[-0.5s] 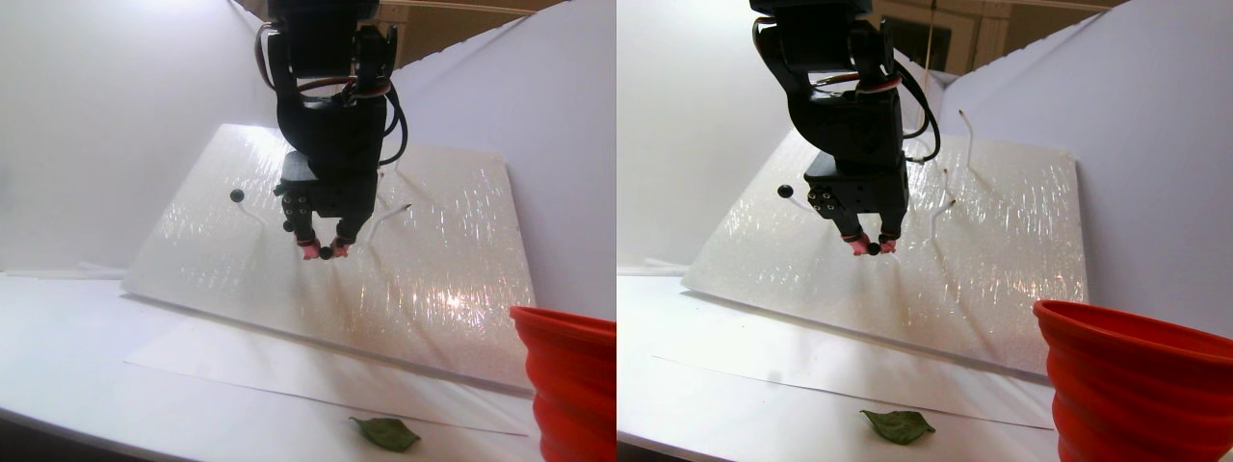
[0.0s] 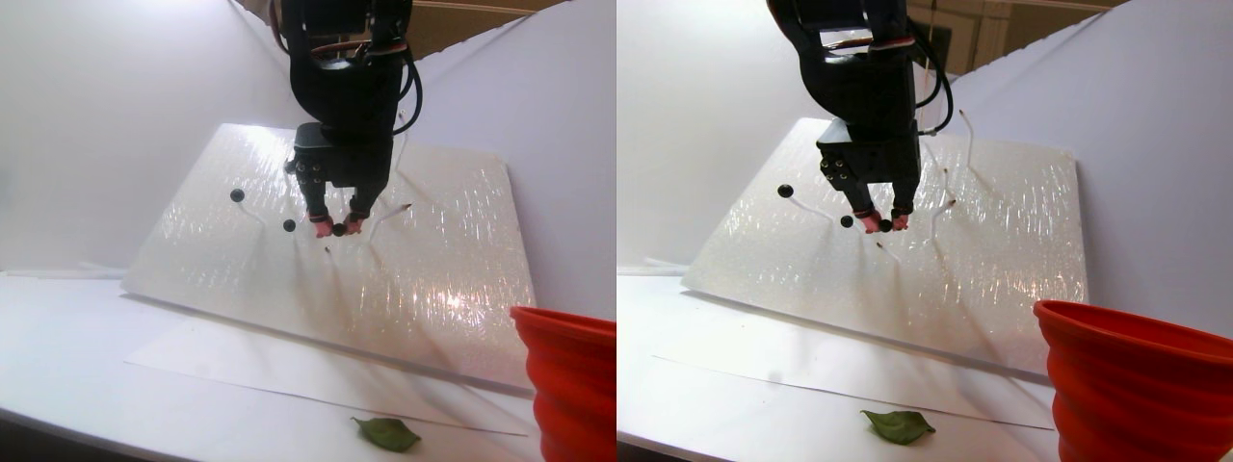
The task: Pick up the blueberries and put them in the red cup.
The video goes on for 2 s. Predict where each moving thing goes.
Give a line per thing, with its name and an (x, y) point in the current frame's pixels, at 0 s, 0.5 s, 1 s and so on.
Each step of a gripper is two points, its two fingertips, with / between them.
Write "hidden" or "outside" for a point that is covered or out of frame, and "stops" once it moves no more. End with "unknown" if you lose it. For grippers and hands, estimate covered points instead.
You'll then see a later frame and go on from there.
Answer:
dark blueberry: (339, 229) (372, 213) (410, 201) (463, 196) (499, 194)
black gripper with pink fingertips: (327, 231)/(351, 229) (360, 217)/(384, 213) (398, 206)/(424, 200) (447, 202)/(477, 194) (478, 202)/(512, 193)

